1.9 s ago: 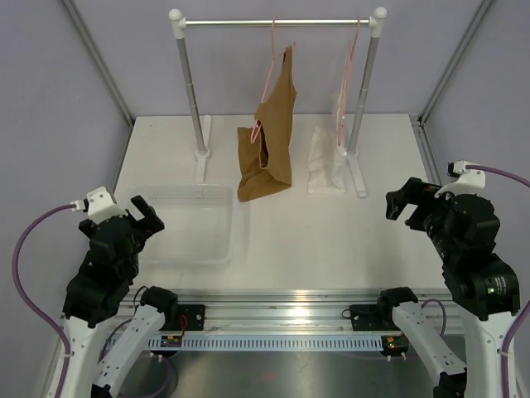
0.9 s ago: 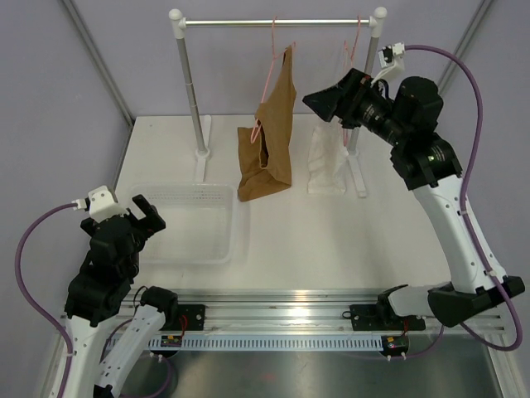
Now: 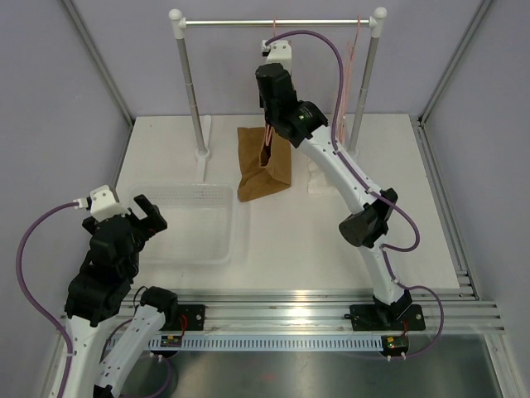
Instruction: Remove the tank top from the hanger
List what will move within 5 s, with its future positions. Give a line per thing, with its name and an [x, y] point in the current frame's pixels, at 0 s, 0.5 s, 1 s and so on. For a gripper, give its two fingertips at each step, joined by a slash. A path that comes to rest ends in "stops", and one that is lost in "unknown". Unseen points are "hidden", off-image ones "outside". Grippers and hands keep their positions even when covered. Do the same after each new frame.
brown tank top: [267, 145] [267, 147] [267, 147] [271, 143] [283, 172] [302, 210] [308, 240] [307, 242] [299, 240] [303, 253] [301, 262]
pink wire hanger: [273, 83] [276, 83] [279, 83] [295, 68] [306, 106] [324, 157] [329, 194] [325, 200] [329, 218] [313, 179] [327, 135]
robot's left gripper: [123, 220]/[155, 206] [124, 220]/[156, 206] [125, 220]/[157, 206] [125, 220]/[158, 206] [129, 219]/[161, 206] [184, 183]/[212, 179] [254, 177]/[282, 186] [270, 175]/[270, 175] [230, 170]/[230, 170] [268, 204]/[268, 204] [258, 231]/[268, 235]
robot's right gripper: [269, 88]/[278, 88] [276, 87]/[278, 86] [280, 83]/[281, 83] [293, 68]/[294, 68] [307, 110]/[308, 110] [329, 162]/[330, 162] [335, 203]/[336, 203] [331, 209]/[331, 209] [340, 228]/[341, 228] [329, 210]/[329, 209] [331, 146]/[331, 146]

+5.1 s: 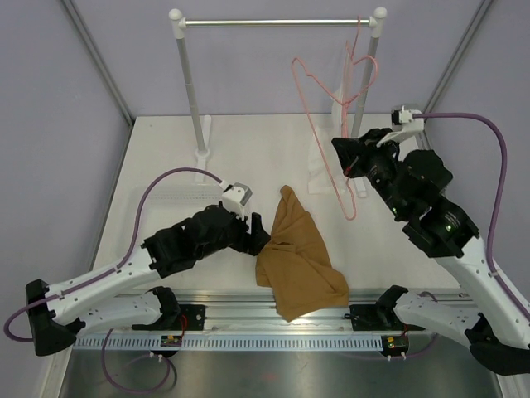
brown tank top: [300, 264] [299, 264] [299, 264] [299, 264] [299, 264] [298, 260] [294, 250] [252, 224] [191, 228] [183, 231] [185, 232]
pink wire hanger: [334, 123] [321, 92] [319, 68] [315, 72] [311, 77] stops
robot's left gripper: [249, 227]/[269, 236] [215, 210]/[245, 220] [193, 215]/[225, 225] [196, 215]/[228, 224] [262, 235]/[289, 251] [282, 252]/[305, 269] [292, 246]/[293, 247] [231, 176]/[232, 176] [169, 199]/[170, 199] [153, 213]/[184, 204] [127, 204]/[162, 194]
robot's right gripper: [334, 139]/[335, 139] [325, 97]/[326, 97] [311, 81]/[312, 81] [299, 84]/[330, 83] [345, 154]/[376, 144] [344, 200]/[369, 184] [343, 205]/[367, 190] [347, 208]/[372, 192] [345, 208]/[369, 192] [340, 200]/[365, 187] [366, 192]/[401, 192]

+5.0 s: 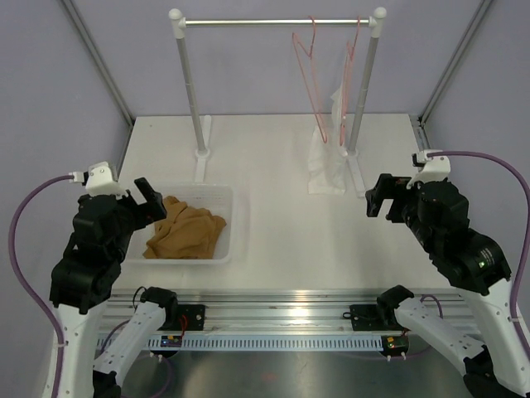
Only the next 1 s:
robot's left gripper: [125, 204]/[160, 194] [108, 224]/[145, 214] [111, 229]/[148, 220]
robot's right gripper: [368, 193]/[404, 193] [408, 208]/[446, 211] [408, 214]/[446, 218]

